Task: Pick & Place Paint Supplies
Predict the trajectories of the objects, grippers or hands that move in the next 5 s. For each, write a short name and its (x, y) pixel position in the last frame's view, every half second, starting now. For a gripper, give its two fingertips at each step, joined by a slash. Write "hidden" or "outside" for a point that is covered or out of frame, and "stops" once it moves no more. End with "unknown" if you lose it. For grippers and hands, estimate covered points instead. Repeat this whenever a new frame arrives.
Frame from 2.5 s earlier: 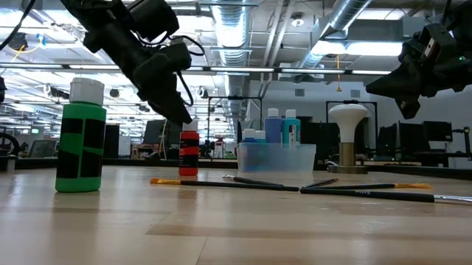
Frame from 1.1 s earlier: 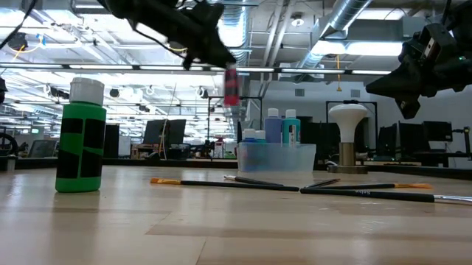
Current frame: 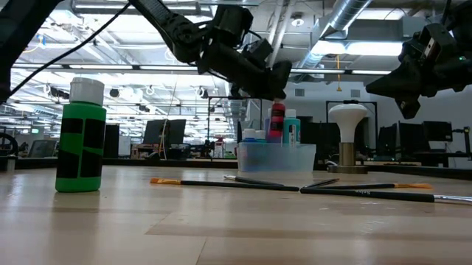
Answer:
red paint bottle: (277, 121) (276, 133) (273, 144) (271, 151) stops
robot's left gripper: (283, 96)/(283, 96) (283, 108)/(283, 108) (283, 121)/(283, 121) (275, 131)/(275, 131) (273, 131)/(276, 131) (270, 104)/(278, 102) (211, 19)/(217, 11) outside outside outside (86, 27)/(86, 27)
robot's right gripper: (366, 92)/(366, 92) (366, 92)/(366, 92) (366, 92)/(366, 92) (366, 92)/(366, 92) (366, 92)/(366, 92) (363, 81)/(363, 81) (350, 63)/(349, 69) (285, 31)/(283, 47) (184, 1)/(188, 28) (70, 6)/(92, 39) (53, 59)/(79, 85)

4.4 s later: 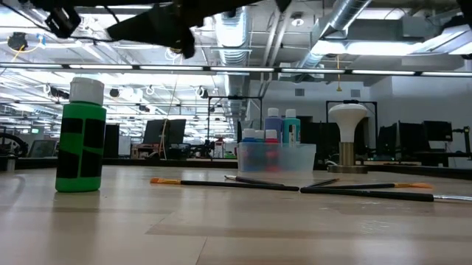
green paint bottle: (81, 136) (82, 136) (82, 135) (83, 135) (83, 131) (100, 125) (184, 114) (269, 102) (274, 110) (260, 123) (263, 124)
robot's left gripper: outside (85, 21)/(85, 20) (90, 55)/(90, 55) (94, 64)/(94, 64) (98, 65)/(98, 65) (99, 64)/(99, 64) (99, 62)/(99, 62) (99, 61)/(99, 61) stops
robot's right gripper: (89, 4)/(108, 35) (51, 50)/(77, 78) (61, 73)/(85, 96) (68, 78)/(88, 96) (73, 93)/(87, 103) (84, 70)/(93, 80) outside/(217, 5) (282, 78)/(287, 80) (263, 91)/(268, 93) (256, 104)/(262, 106) (258, 104)/(264, 105)

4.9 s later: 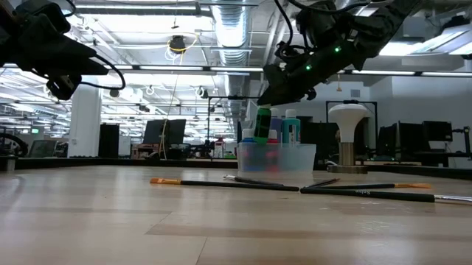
green paint bottle: (263, 124) (263, 124) (263, 131) (263, 138) (263, 144) (263, 148) stops
robot's left gripper: (100, 58)/(99, 57) (100, 58)/(100, 58) (100, 57)/(100, 57) (100, 56)/(100, 56) (100, 55)/(100, 55) (100, 54)/(100, 54) (101, 52)/(101, 52) (101, 51)/(101, 51) stops
robot's right gripper: (258, 104)/(263, 105) (258, 105)/(263, 105) (258, 106)/(264, 107) (259, 110)/(265, 110) (256, 120)/(263, 121) (254, 121)/(262, 121) (245, 73)/(255, 78) outside outside outside outside

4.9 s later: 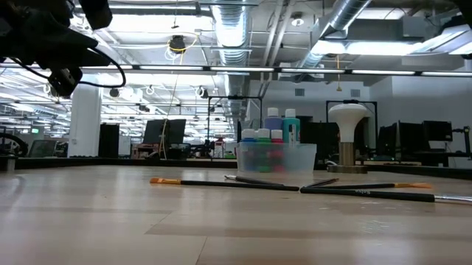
crimson paint bottle: hidden hidden hidden hidden hidden hidden (124, 3) (239, 12) (292, 60) (289, 79) (291, 96)
robot's right gripper: outside outside outside outside outside outside outside outside (285, 43)/(287, 46) (285, 64)/(287, 66) (288, 72)/(290, 74)

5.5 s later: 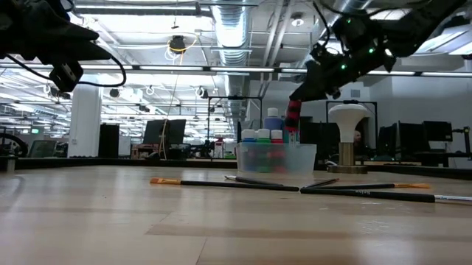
crimson paint bottle: (294, 113) (289, 129) (284, 145) (285, 147) (286, 149) stops
robot's right gripper: (290, 98)/(293, 100) (282, 119)/(286, 120) (278, 130)/(282, 131) (280, 134)/(285, 135) (281, 134)/(286, 135) (278, 120)/(286, 123) (287, 61)/(296, 70) (270, 6)/(273, 23) outside/(230, 1) outside outside/(103, 14)

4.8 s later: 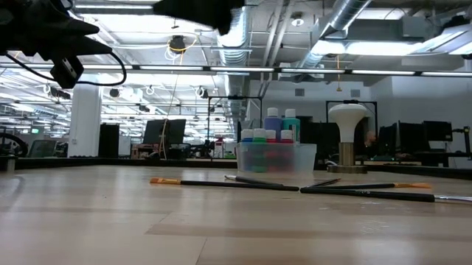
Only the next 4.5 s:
teal green paint bottle: hidden hidden hidden hidden hidden hidden (43, 9) (344, 1) (344, 30) (330, 72)
robot's right gripper: outside/(154, 9) outside outside outside outside outside outside outside outside (328, 59)/(331, 62)

